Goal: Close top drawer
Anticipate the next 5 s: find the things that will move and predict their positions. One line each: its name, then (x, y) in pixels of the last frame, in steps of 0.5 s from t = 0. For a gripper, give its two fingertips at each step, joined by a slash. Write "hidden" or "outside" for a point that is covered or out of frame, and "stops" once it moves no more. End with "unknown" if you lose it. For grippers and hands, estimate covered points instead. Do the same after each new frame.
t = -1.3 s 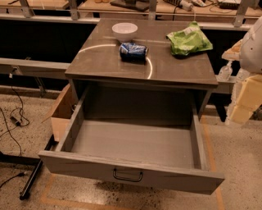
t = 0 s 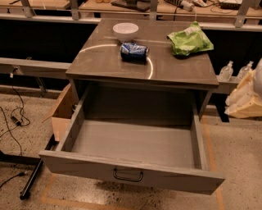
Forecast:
gray drawer with black handle: (134, 137) (134, 137) (134, 137) (134, 137) (134, 137) (134, 137) (134, 137) (134, 137) (134, 137) (135, 134) (135, 128)
robot gripper with yellow fingers: (226, 102)/(225, 112) (224, 129)/(223, 135) (218, 143)/(217, 147) (214, 152)/(213, 156) (212, 171)/(211, 176) (199, 184)/(198, 189) (187, 190)/(185, 194) (175, 190)/(174, 194) (169, 185)/(167, 189) (166, 178)/(165, 183) (163, 170)/(161, 174)

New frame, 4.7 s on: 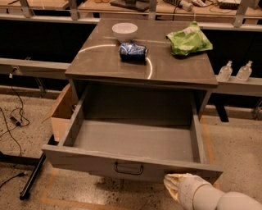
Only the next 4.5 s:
gray drawer with black handle: (135, 132) (135, 126) (136, 119) (137, 114) (138, 110) (138, 106) (139, 103) (139, 100) (140, 98) (140, 98)
robot gripper with yellow fingers: (165, 176)/(164, 180) (162, 166)/(160, 169) (159, 154)/(158, 157) (159, 145)/(158, 149) (159, 138)/(158, 141) (158, 131)/(157, 135) (159, 126)/(158, 129) (160, 121)/(158, 125) (159, 117)/(158, 121) (163, 120)/(162, 123)

